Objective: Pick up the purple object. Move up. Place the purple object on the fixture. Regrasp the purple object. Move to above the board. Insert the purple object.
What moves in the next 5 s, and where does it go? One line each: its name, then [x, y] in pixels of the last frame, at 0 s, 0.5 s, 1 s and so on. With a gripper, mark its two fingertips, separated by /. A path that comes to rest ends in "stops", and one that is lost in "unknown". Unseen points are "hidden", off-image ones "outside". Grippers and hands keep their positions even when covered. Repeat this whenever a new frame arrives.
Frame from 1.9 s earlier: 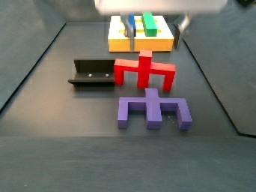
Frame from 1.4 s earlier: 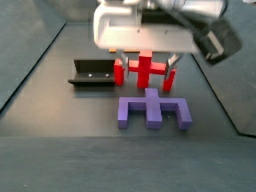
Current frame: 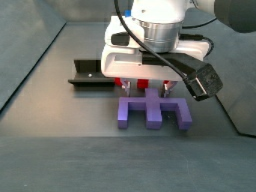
purple three-pronged block: [154, 109] [151, 109] [149, 109] [148, 107] [147, 100] [144, 87] [124, 66] [104, 46] [94, 34] [84, 26] [82, 30]
gripper: [129, 95]/[161, 97] [138, 97]/[152, 98] [138, 98]/[152, 98] [139, 94]/[154, 95] [137, 91]/[151, 92] [138, 77]/[153, 79] [115, 50]/[132, 52] [100, 28]/[118, 30] [88, 13]/[106, 15] [77, 6]/[95, 8] [75, 16]/[91, 17]

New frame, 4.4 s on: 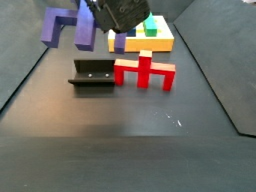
purple three-pronged block: [85, 25] [82, 28] [80, 38] [77, 48] [75, 57] [80, 61] [83, 62] [84, 63] stops
gripper: [79, 6]/[97, 9] [75, 12]/[92, 14] [71, 19]/[86, 20] [67, 32]/[82, 33] [67, 41]/[81, 42] [72, 45]/[86, 47] [75, 47]/[89, 48] [78, 48]/[91, 50] [68, 45]/[98, 48] [63, 34]/[93, 38] [59, 28]/[89, 34]

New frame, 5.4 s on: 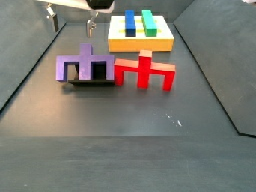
purple three-pronged block: [85, 65] [85, 65] [85, 65] [85, 65] [85, 65] [85, 65] [85, 64] [84, 63] [83, 62] [81, 57] [72, 22]
gripper: [56, 30]/[87, 35] [56, 31]/[88, 36] [61, 34]/[94, 36] [66, 37]/[97, 39] [70, 46]/[100, 46] [71, 53]/[100, 52] [76, 53]/[93, 53] [80, 54]/[92, 53] [78, 52]/[91, 52] [78, 50]/[90, 50] [66, 5]/[82, 5]

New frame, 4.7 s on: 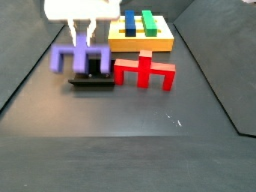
purple three-pronged block: [80, 55] [66, 1] hidden hidden hidden hidden hidden hidden [139, 1] [139, 4] [139, 6]
gripper: [75, 41]/[88, 41] outside outside outside outside outside outside outside outside outside outside

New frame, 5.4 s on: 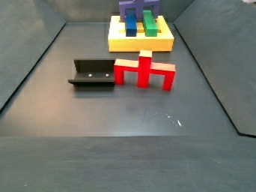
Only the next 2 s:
gripper: outside outside outside [134, 0]/outside [133, 3]/[142, 3]

